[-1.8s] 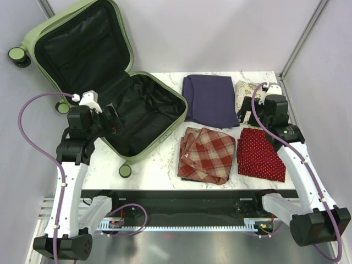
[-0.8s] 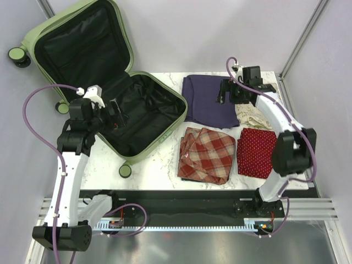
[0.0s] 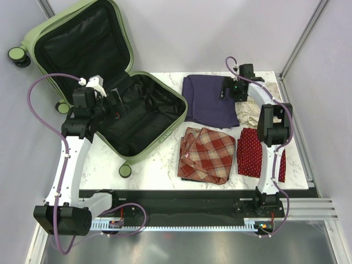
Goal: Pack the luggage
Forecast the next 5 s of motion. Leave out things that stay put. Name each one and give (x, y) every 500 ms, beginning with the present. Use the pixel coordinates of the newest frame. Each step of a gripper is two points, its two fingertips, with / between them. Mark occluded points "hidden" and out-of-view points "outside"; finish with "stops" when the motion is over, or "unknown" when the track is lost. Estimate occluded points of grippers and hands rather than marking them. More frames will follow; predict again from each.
navy blue folded garment: (211, 101) (211, 101) (211, 101) (211, 101) (211, 101) (218, 102) (222, 103) (222, 103) (222, 104) (225, 101) (227, 92)
cream floral folded garment: (258, 106) (267, 106) (269, 106) stops
robot's left gripper: (110, 112)/(128, 107) (109, 112)/(127, 106) (109, 112)/(127, 106) (110, 112)/(127, 106) (119, 111)/(137, 107) (167, 96)/(184, 98) (198, 97)/(214, 97) (202, 102)/(218, 102) (201, 105)/(216, 106) (199, 91)/(216, 91) (187, 91)/(204, 89)
robot's right gripper: (221, 98)/(235, 101) (228, 98)/(243, 102) (223, 100)/(237, 103) (217, 100)/(229, 102) (224, 102)/(224, 102) (239, 105)/(240, 105) (239, 105)/(240, 106) (239, 106)/(240, 107) (238, 106)/(239, 106) (240, 92)/(241, 92) (237, 78)/(237, 79)

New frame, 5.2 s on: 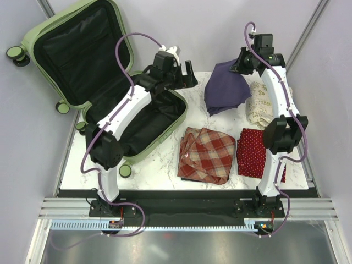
navy blue folded garment: (227, 88) (216, 76) (182, 72) (135, 90) (140, 122) (140, 122) (140, 122) (142, 121) (145, 121) stops
robot's left gripper: (179, 85)/(196, 83) (159, 74)/(176, 70) (127, 75)/(145, 68) (101, 83)/(119, 74) (113, 110)/(130, 103) (118, 126)/(134, 119) (110, 125)/(126, 119) (115, 126)/(124, 122) (124, 127)/(124, 127) (127, 127)/(130, 124) (118, 126)/(128, 118)
robot's right gripper: (232, 70)/(233, 70) (229, 55)/(230, 55) (191, 46)/(192, 47) (145, 88)/(145, 88) (154, 116)/(155, 117) (155, 114)/(156, 114) (156, 115)/(156, 115) (156, 114)/(156, 114) (156, 110)/(156, 110) (153, 102)/(168, 97) (163, 95)/(178, 91)

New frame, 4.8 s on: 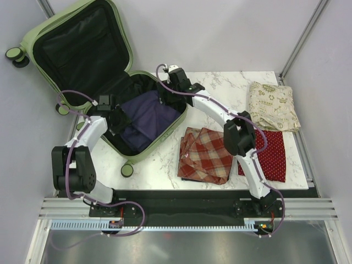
navy blue folded garment: (147, 120) (146, 119) (147, 120) (147, 120) (142, 120) (140, 121) stops
robot's left gripper: (121, 131)/(130, 124) (108, 115)/(120, 106) (114, 117)/(125, 109) (123, 110)/(123, 110) (110, 114)/(110, 114) (103, 122)/(112, 112) (121, 92)/(133, 84) (128, 95)/(140, 90) (136, 98)/(139, 96) (135, 96)/(135, 96) (131, 91)/(131, 91)
robot's right gripper: (160, 99)/(175, 95) (161, 93)/(176, 91) (159, 99)/(174, 97) (161, 101)/(176, 99) (164, 103)/(179, 101) (163, 100)/(176, 99) (160, 107)/(173, 103) (161, 117)/(174, 111) (164, 118)/(171, 114) (169, 115)/(169, 115) (169, 116)/(170, 115)

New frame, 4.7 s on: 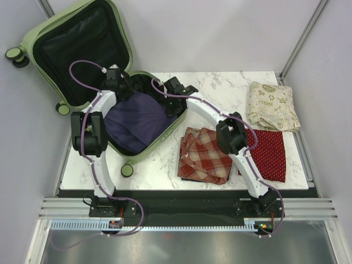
navy blue folded garment: (138, 121) (138, 120) (137, 119) (138, 119) (139, 119) (142, 118) (146, 117) (148, 116) (150, 114) (149, 114) (147, 114)
robot's left gripper: (132, 93)/(132, 93) (126, 89)/(134, 85) (113, 94)/(128, 87) (110, 119)/(126, 113) (107, 130)/(122, 123) (113, 133)/(127, 125) (121, 131)/(131, 123) (126, 126)/(135, 117) (128, 122)/(137, 112) (117, 118)/(130, 108) (116, 109)/(129, 99)
robot's right gripper: (170, 116)/(170, 116) (163, 118)/(176, 114) (160, 115)/(175, 110) (154, 101)/(168, 95) (154, 105)/(166, 99) (152, 105)/(164, 101) (152, 105)/(165, 100) (154, 99)/(166, 94) (152, 95)/(166, 91) (155, 99)/(168, 92) (152, 118)/(165, 110)

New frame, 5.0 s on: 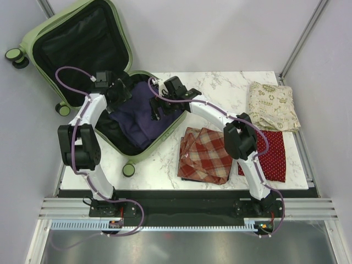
cream floral folded garment: (272, 107) (272, 107) (272, 107) (272, 107) (272, 107) (265, 107) (232, 106) stops
robot's left gripper: (117, 109)/(130, 99) (117, 118)/(129, 108) (115, 112)/(128, 103) (136, 114)/(150, 107) (141, 111)/(156, 104) (144, 105)/(159, 99) (162, 96)/(177, 92) (193, 100)/(207, 98) (204, 110)/(217, 108) (204, 111)/(218, 108) (207, 109)/(220, 104)
robot's right gripper: (153, 118)/(165, 111) (155, 119)/(168, 112) (211, 76)/(228, 77) (244, 99)/(262, 100) (246, 115)/(259, 115) (246, 114)/(252, 114) (209, 116)/(216, 116) (224, 101)/(239, 105) (228, 112)/(243, 117) (233, 114)/(248, 119) (233, 114)/(248, 119)

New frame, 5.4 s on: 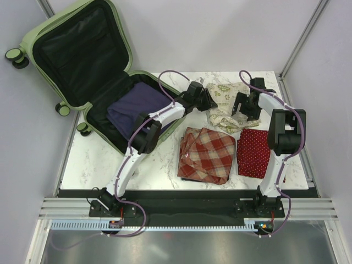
cream floral folded garment: (231, 107) (229, 106) (222, 102) (192, 94) (164, 98) (153, 109) (151, 108) (153, 99) (173, 71) (171, 77) (164, 89)
robot's left gripper: (213, 108)/(217, 106) (215, 107)/(215, 107) (213, 96)/(213, 96) (192, 84)/(192, 84) (147, 92)/(147, 92) (130, 117)/(130, 117) (129, 118)/(129, 118) (139, 90)/(139, 90) (168, 57)/(168, 57) (168, 56)/(168, 56) (151, 93)/(151, 93)
robot's right gripper: (233, 115)/(247, 120) (232, 115)/(248, 120) (233, 111)/(248, 116) (232, 109)/(248, 115) (230, 109)/(246, 115) (228, 108)/(243, 113) (224, 108)/(239, 114) (223, 107)/(238, 112) (223, 107)/(238, 112) (224, 111)/(239, 116) (224, 110)/(239, 116)

